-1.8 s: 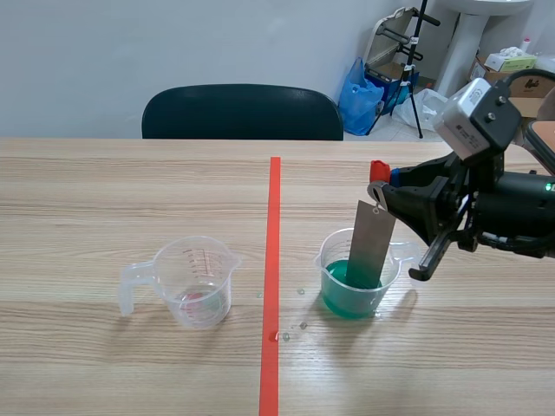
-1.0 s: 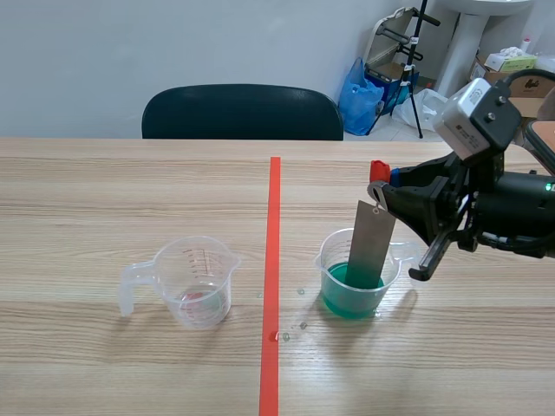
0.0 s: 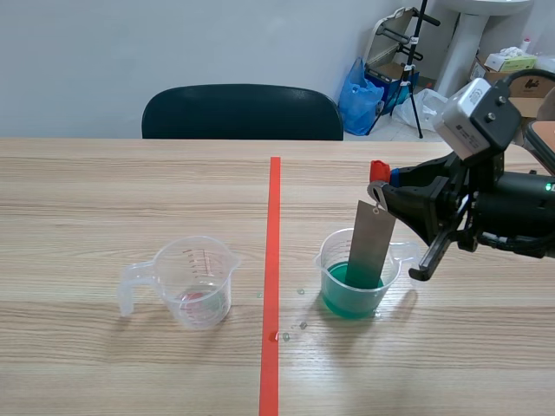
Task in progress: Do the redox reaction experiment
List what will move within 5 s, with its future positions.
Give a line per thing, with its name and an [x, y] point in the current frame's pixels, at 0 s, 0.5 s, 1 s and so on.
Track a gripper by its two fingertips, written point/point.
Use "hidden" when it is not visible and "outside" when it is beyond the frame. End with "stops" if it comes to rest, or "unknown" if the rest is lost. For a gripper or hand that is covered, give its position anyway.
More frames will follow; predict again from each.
metal strip with red clip: [370, 236] [370, 236] [370, 236] [370, 236] [370, 236] [370, 236] [370, 236] [370, 236] [366, 222] [376, 181] [376, 169]
robot's right gripper: [378, 183]/[379, 182] [378, 183]/[379, 182] [378, 184]/[379, 183] [378, 184]/[379, 183] [378, 184]/[379, 183] [378, 184]/[379, 183] [378, 184]/[379, 183] [378, 184]/[379, 183] [372, 164]/[373, 163] [382, 115]/[383, 114] [378, 94]/[379, 92]

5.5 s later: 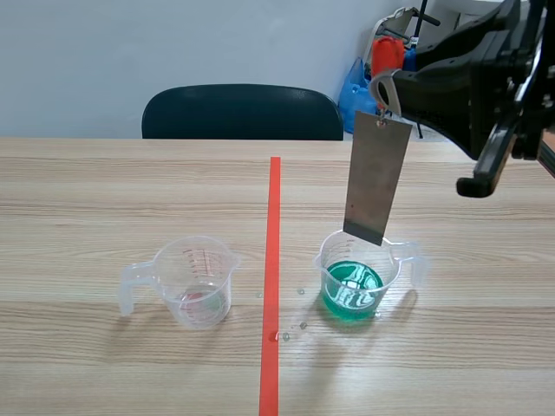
robot's left gripper: outside outside outside outside outside outside outside outside outside outside [35, 266]/[35, 266]

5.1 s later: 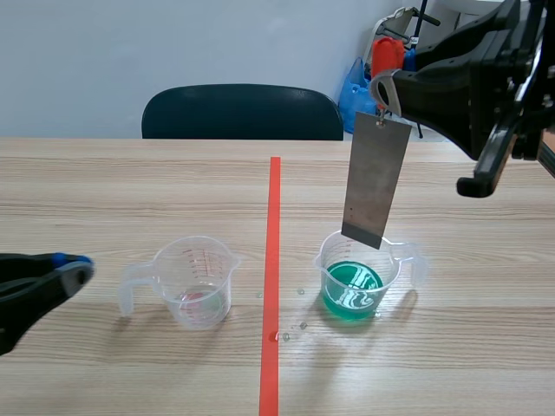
robot's left gripper: [87, 258]/[87, 258] [243, 197]/[243, 197] [320, 190]/[320, 190] [317, 190]/[317, 190] [233, 192]/[233, 192] outside outside outside outside stops

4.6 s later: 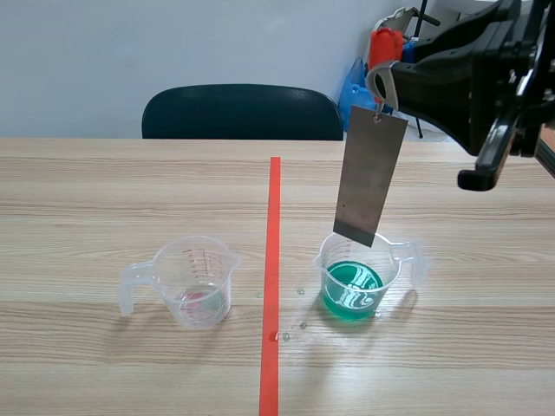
metal strip with red clip: [371, 153] [374, 159] [374, 159] [375, 159] [375, 159] [375, 159] [375, 159] [375, 159] [375, 159] [372, 156] [356, 141]
robot's right gripper: [381, 73]/[382, 72] [382, 79]/[384, 78] [382, 79]/[384, 78] [382, 79]/[384, 78] [382, 79]/[384, 78] [382, 79]/[384, 78] [382, 79]/[384, 78] [382, 79]/[384, 78] [382, 79]/[384, 78] [382, 79]/[384, 77] [363, 58]/[364, 56]

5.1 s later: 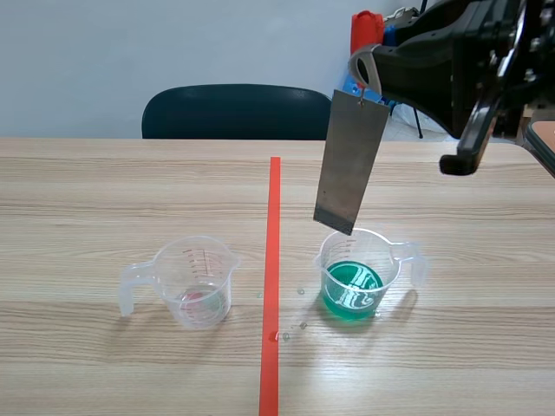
metal strip with red clip: [353, 139] [289, 137] [240, 147] [190, 156] [162, 165] [156, 174] [147, 188] stops
robot's right gripper: [363, 57]/[364, 55] [280, 55]/[282, 53] [183, 53]/[184, 51] [143, 71]/[145, 70] [135, 85]/[137, 84] [113, 109]/[114, 107] stops

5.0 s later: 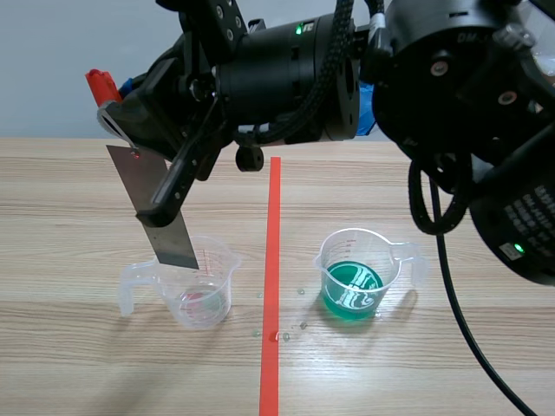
metal strip with red clip: [147, 186] [147, 186] [147, 186] [147, 186] [157, 189] [169, 201] [178, 218] [186, 234] [188, 251] [185, 267] [181, 283]
robot's right gripper: [114, 110]/[116, 108] [114, 110]/[116, 108] [114, 110]/[116, 108] [114, 110]/[116, 108] [118, 111]/[119, 110] [157, 134]/[159, 133] [170, 157]/[172, 155] [172, 190]/[173, 188] [167, 199]/[174, 187] [146, 259]/[183, 180] [148, 260]/[184, 180]

